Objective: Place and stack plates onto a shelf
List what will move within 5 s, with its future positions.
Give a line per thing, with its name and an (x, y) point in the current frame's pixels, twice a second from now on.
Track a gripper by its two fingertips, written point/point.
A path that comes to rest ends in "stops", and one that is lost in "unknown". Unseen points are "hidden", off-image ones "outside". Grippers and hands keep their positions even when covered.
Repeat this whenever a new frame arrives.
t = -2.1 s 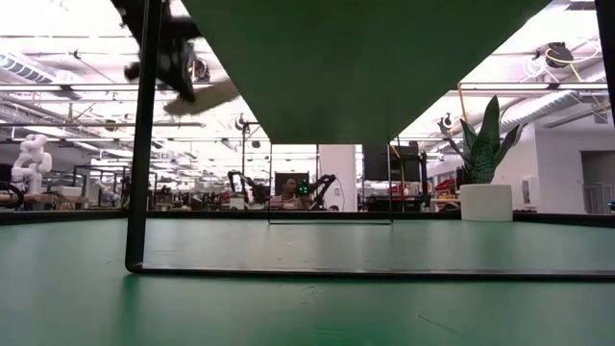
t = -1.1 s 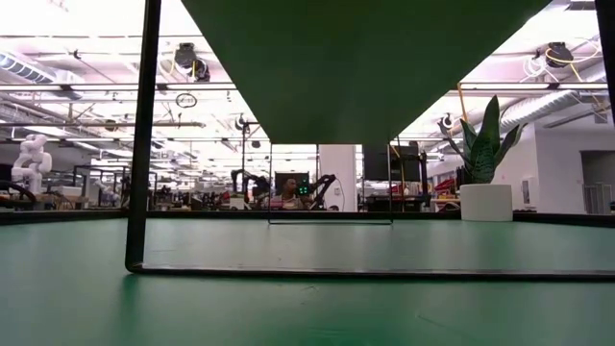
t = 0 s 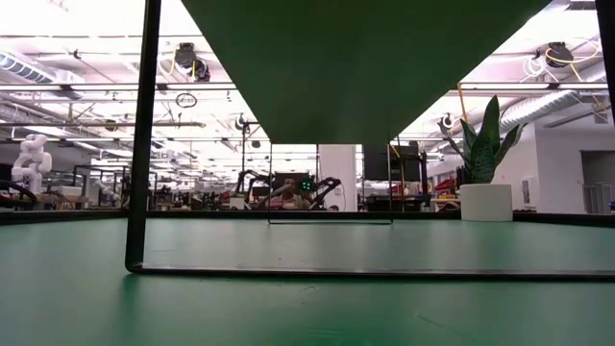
robot's left gripper: outside outside outside outside outside (160, 68)/(160, 67) (150, 92)/(150, 92) (137, 109)/(137, 109) (135, 93)/(135, 93) (134, 84)/(134, 84) (141, 87)/(141, 87)
robot's right gripper: outside outside outside outside (432, 17)/(432, 17) (452, 68)/(452, 68) (470, 99)/(470, 99) (480, 112)/(480, 112) (485, 117)/(485, 117) (486, 93)/(486, 93) (484, 84)/(484, 84)

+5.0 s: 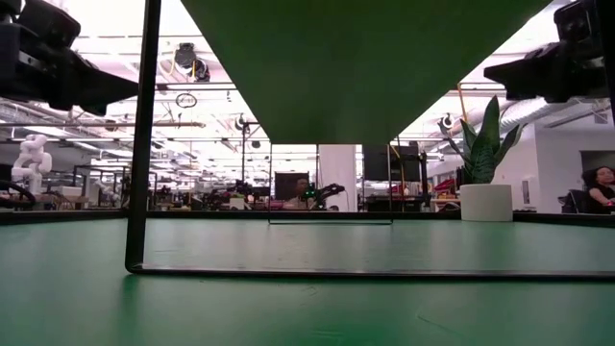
robot's left gripper: (141, 87)/(141, 87) (145, 90)/(145, 90) (145, 90)/(145, 90) (151, 100)/(151, 100) (145, 79)/(145, 79) stops
robot's right gripper: (484, 84)/(484, 84) (477, 94)/(477, 94) (478, 103)/(478, 103) stops

